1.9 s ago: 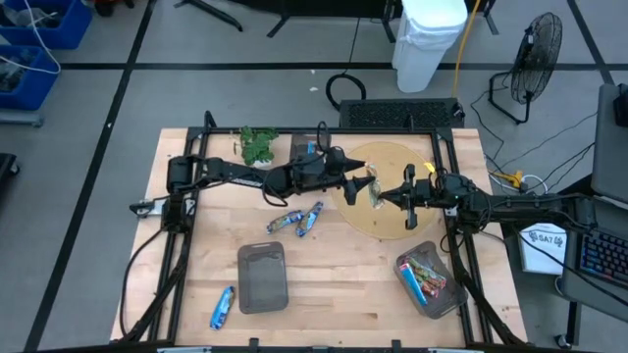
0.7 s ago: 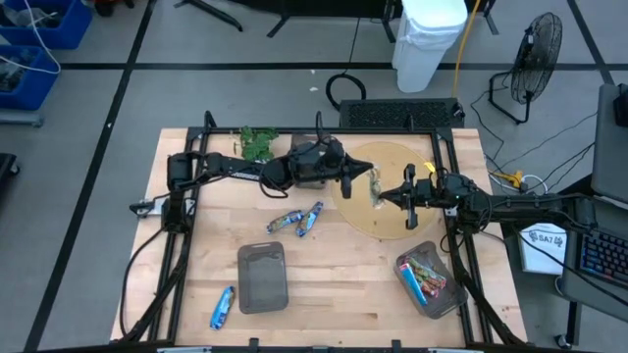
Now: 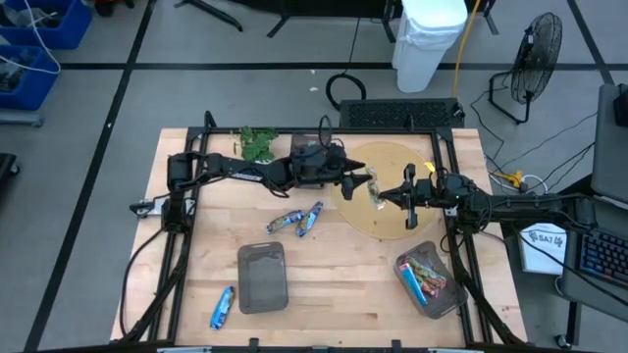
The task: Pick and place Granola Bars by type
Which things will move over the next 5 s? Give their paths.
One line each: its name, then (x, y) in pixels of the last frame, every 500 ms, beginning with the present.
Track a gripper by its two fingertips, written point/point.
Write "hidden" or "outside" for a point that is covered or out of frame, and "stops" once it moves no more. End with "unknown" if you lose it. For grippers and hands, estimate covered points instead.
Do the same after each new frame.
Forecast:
blue granola bar: (374, 187) (375, 188) (367, 202) (359, 215) (356, 218) stops
robot's left gripper: (365, 164)/(371, 176) (363, 161)/(371, 172) (367, 173)/(371, 185) (339, 186)/(343, 201) (321, 175)/(324, 192) (314, 177)/(317, 195) stops
robot's right gripper: (381, 191)/(381, 191) (382, 190)/(382, 190) (379, 192)/(379, 192) (371, 210)/(371, 205) (357, 217)/(363, 207) (351, 223)/(356, 216) (343, 223)/(348, 215) (347, 222)/(352, 216) (356, 216)/(356, 215) (342, 212)/(342, 212) (359, 222)/(362, 215)

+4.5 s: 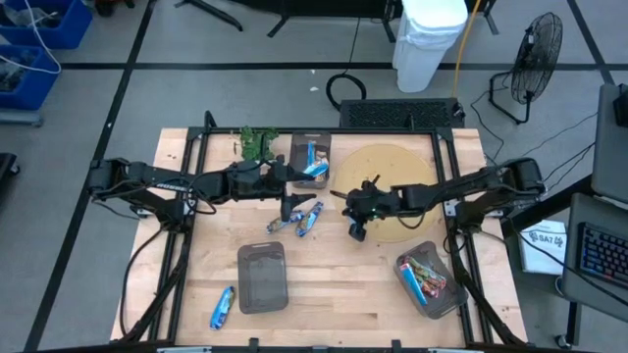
blue granola bar: (352, 218) (353, 219) (353, 221) (351, 217) (340, 188) (329, 160) (320, 150) (311, 152) (306, 160) (304, 165) (303, 165)
robot's left gripper: (313, 177)/(316, 195) (313, 177)/(316, 195) (313, 178)/(316, 195) (314, 178)/(316, 195) (314, 181)/(315, 199) (272, 172)/(275, 192) (243, 174)/(247, 191) (233, 177)/(237, 193) (232, 177)/(237, 193) (233, 179)/(237, 195) (235, 184)/(238, 200)
robot's right gripper: (342, 212)/(342, 212) (359, 222)/(362, 215) (356, 232)/(361, 222) (357, 227)/(357, 227) (341, 206)/(341, 206) (332, 166)/(332, 166) (320, 145)/(320, 145) (309, 154)/(309, 154) (307, 161)/(308, 161) (304, 165)/(306, 159) (315, 210)/(311, 202)

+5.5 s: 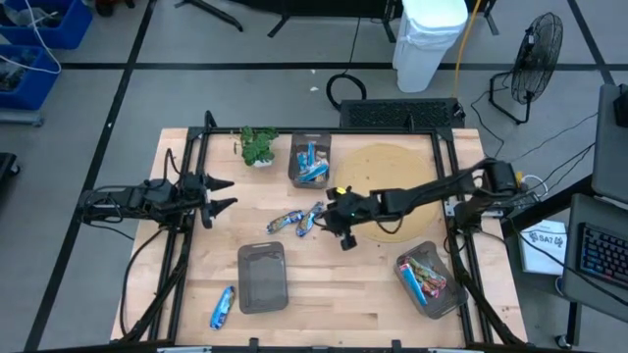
blue and silver granola bar: (309, 219) (309, 219) (309, 222) (304, 226) (298, 232) (302, 230) (306, 227) stops
robot's left gripper: (235, 184)/(238, 200) (235, 185)/(238, 200) (234, 185)/(238, 200) (234, 182)/(238, 198) (234, 183)/(238, 197) (250, 192)/(252, 210) (268, 191)/(271, 211) (305, 216)/(303, 236) (306, 229)/(303, 249) (312, 225)/(309, 244) (311, 232)/(310, 239)
robot's right gripper: (320, 226)/(318, 217) (321, 212)/(319, 203) (321, 213)/(319, 204) (313, 212)/(312, 205) (310, 218)/(310, 218) (311, 215)/(311, 215) (315, 210)/(315, 210) stops

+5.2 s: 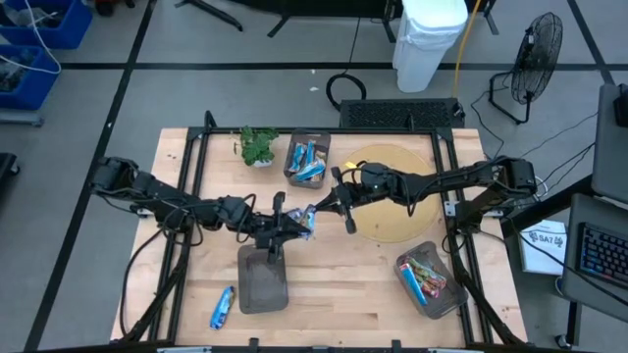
blue and silver granola bar: (307, 223) (293, 221) (266, 224) (256, 222) (250, 221) (249, 232) (249, 266) (256, 271) stops
robot's left gripper: (310, 234)/(310, 235) (300, 226)/(300, 227) (271, 228)/(271, 229) (262, 224)/(262, 225) (256, 220)/(256, 221) (255, 219)/(255, 220) (262, 253)/(262, 254) (269, 259)/(269, 260) (270, 253)/(271, 259) (279, 218)/(281, 224) (279, 210)/(284, 222)
robot's right gripper: (314, 207)/(314, 207) (322, 211)/(320, 196) (364, 197)/(363, 180) (387, 185)/(390, 172) (390, 183)/(395, 172) stops

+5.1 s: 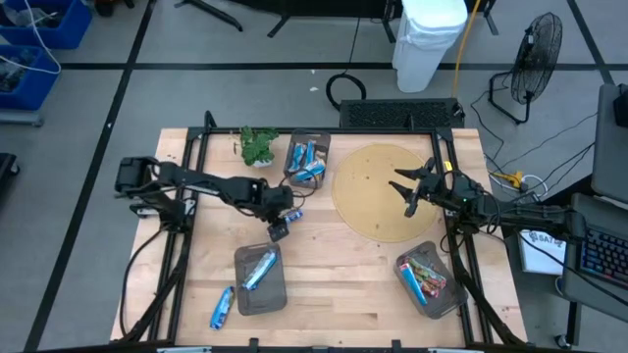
blue and silver granola bar: (259, 270) (259, 270) (259, 270) (259, 270) (259, 270) (259, 270) (260, 270) (265, 269) (271, 266) (276, 261) (279, 258)
blue and silver granola bar: (285, 222) (285, 221) (285, 206) (268, 212) (260, 251) (261, 266) (263, 266) (270, 262) (278, 257) (283, 252) (283, 249)
gray plastic container: (261, 278) (261, 278) (261, 278) (261, 278) (261, 278) (261, 278) (261, 278) (266, 275) (271, 271) (277, 265) (280, 261)
robot's left gripper: (279, 213)/(284, 225) (280, 217)/(284, 226) (283, 208)/(283, 209) (269, 211)/(269, 211) (257, 256)/(257, 257) (257, 272)/(258, 273) (257, 279)/(257, 280) (264, 268)/(265, 268) (276, 260)/(276, 261) (281, 245)/(281, 246) (277, 252)/(277, 252)

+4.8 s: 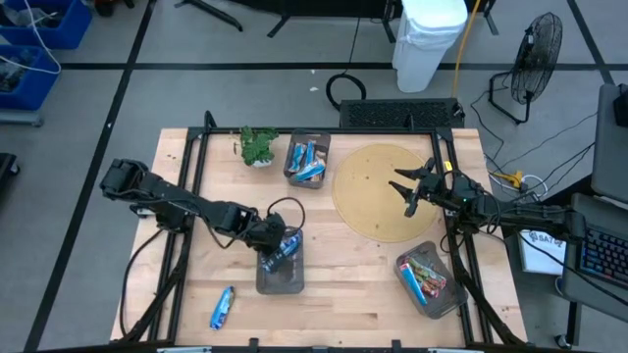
blue and silver granola bar: (222, 307) (222, 307) (222, 307) (222, 307) (222, 307) (222, 307) (222, 307) (223, 308) (227, 304) (238, 287) (271, 262)
robot's left gripper: (279, 249)/(280, 250) (278, 252)/(278, 252) (281, 250)/(281, 250) (281, 250)/(283, 255) (257, 246)/(262, 256) (233, 277)/(242, 284) (223, 293)/(234, 297) (217, 298)/(228, 301) (226, 295)/(233, 297) (239, 274)/(240, 275) (273, 236)/(274, 236)

